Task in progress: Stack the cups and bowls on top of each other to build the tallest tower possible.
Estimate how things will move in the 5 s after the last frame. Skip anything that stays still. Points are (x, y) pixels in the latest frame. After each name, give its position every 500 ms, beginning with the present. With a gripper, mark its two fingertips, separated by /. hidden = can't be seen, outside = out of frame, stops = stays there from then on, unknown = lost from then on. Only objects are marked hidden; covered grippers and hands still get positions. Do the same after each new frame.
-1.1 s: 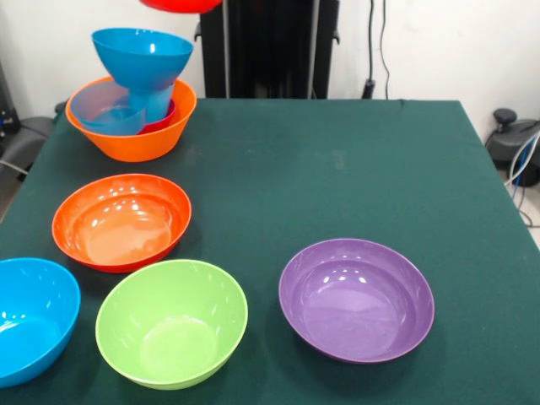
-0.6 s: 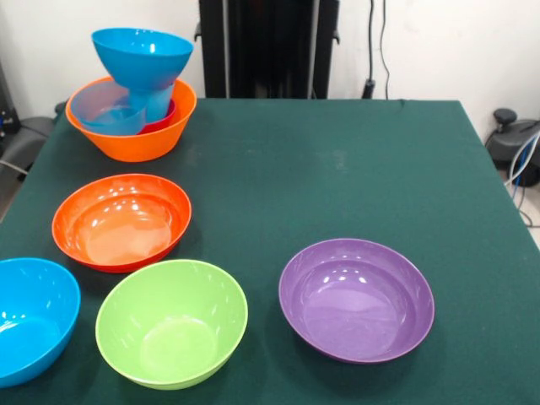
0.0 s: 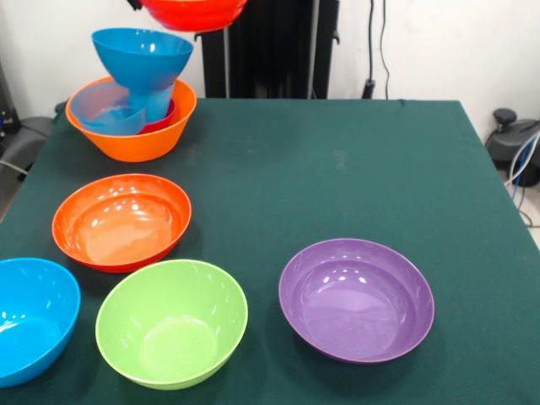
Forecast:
red-orange bowl: (193, 5) (194, 12) (185, 11) (168, 13) (154, 21) (159, 33) (154, 36) stops
blue bowl: (143, 58) (143, 58) (143, 58) (143, 58) (143, 58) (154, 60) (153, 59) stops
gripper: outside (151, 15)/(151, 15) (146, 13)/(146, 13) (121, 11)/(121, 11) (105, 19)/(105, 19) (103, 24)/(102, 25) (113, 17)/(92, 32) (112, 16)/(90, 31) (112, 16)/(90, 31) outside/(81, 12) outside

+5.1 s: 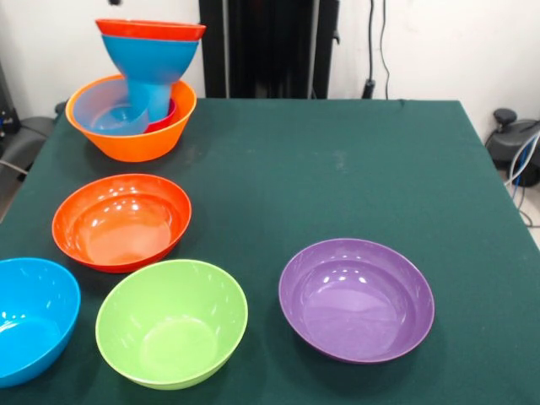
gripper: outside/(136, 3) (240, 24)/(210, 35) (270, 45)/(241, 56) (288, 81)/(260, 91) (320, 115)/(293, 124) (340, 129)/(312, 135) (342, 131)/(311, 135) (332, 147)/(297, 150) (336, 183)/(303, 186) (339, 212)/(308, 216) (339, 215)/(308, 219)

